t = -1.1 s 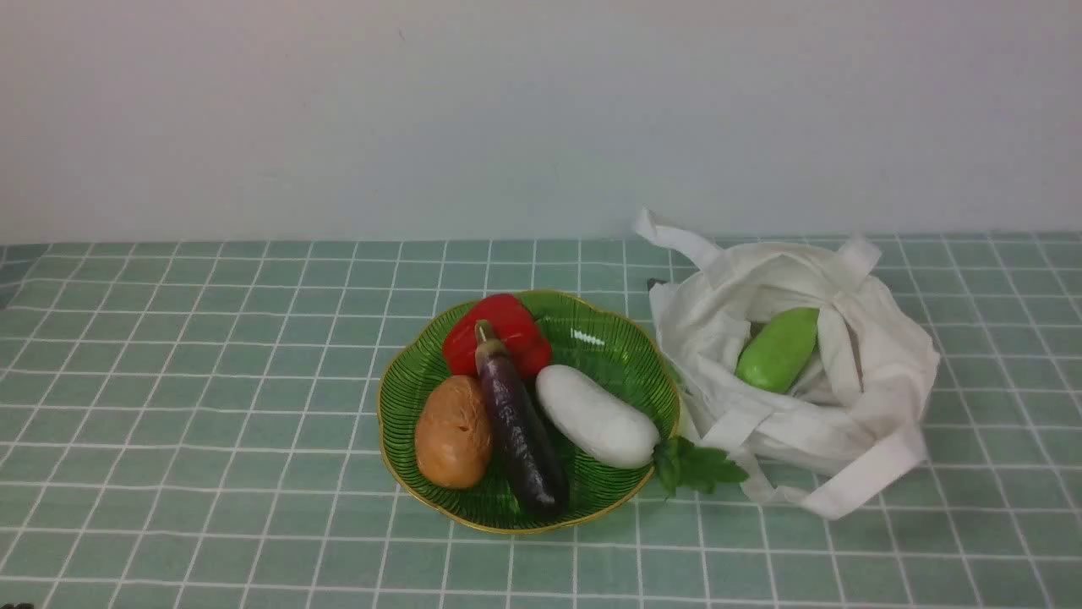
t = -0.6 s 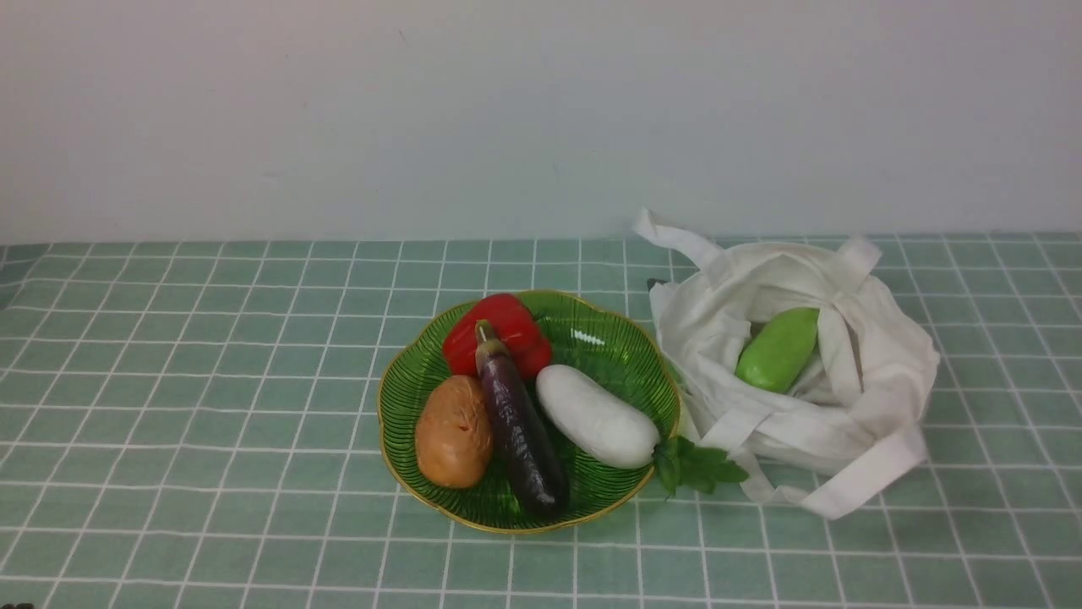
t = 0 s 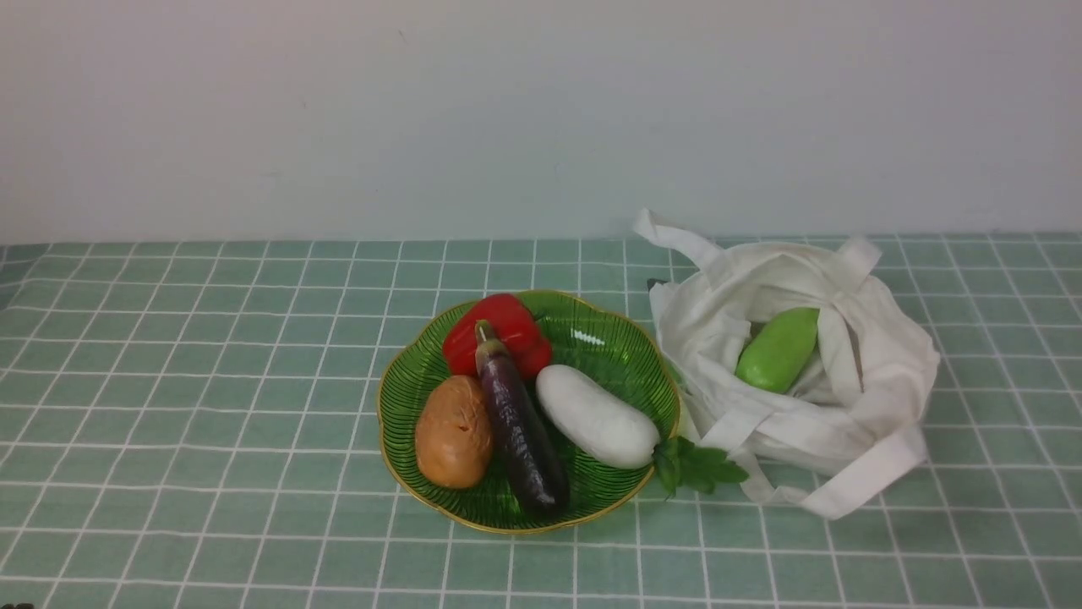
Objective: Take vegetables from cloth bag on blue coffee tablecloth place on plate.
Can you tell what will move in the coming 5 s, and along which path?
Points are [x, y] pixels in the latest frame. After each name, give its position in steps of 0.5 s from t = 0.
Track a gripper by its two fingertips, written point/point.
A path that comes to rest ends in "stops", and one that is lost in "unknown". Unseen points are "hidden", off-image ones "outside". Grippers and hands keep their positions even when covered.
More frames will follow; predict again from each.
light green cucumber: [784, 343] [784, 343] [784, 343] [784, 343] [784, 345] [803, 338] [828, 319] [684, 344] [568, 386] [560, 404] [560, 404]
white cloth bag: [795, 362] [795, 362] [795, 362] [795, 362] [795, 362] [801, 365] [822, 371] [835, 369] stops
robot's right gripper: outside outside outside [812, 386]/[851, 391] [741, 346]/[800, 365] [764, 366]/[812, 378] [793, 319]/[852, 323] [633, 362]/[686, 355] [539, 416]/[609, 389] [503, 253]/[571, 225] [827, 139]/[828, 139]

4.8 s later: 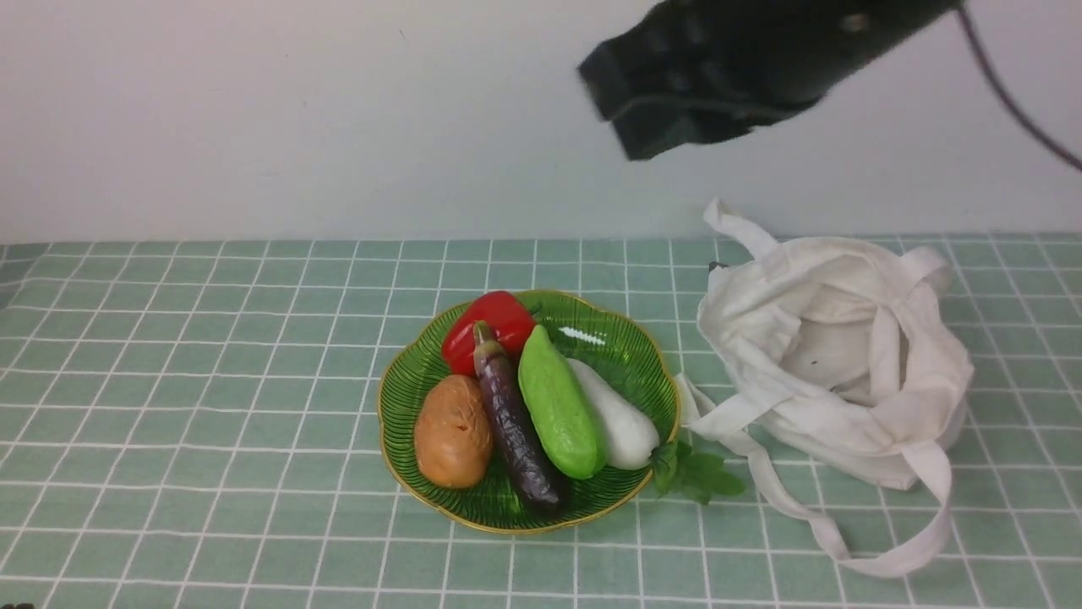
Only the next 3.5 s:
robot's right gripper: [623, 137]/[635, 133] [1075, 342]/[1075, 342] [1074, 477]/[1074, 477] [1052, 502]/[1052, 501] outside outside stops

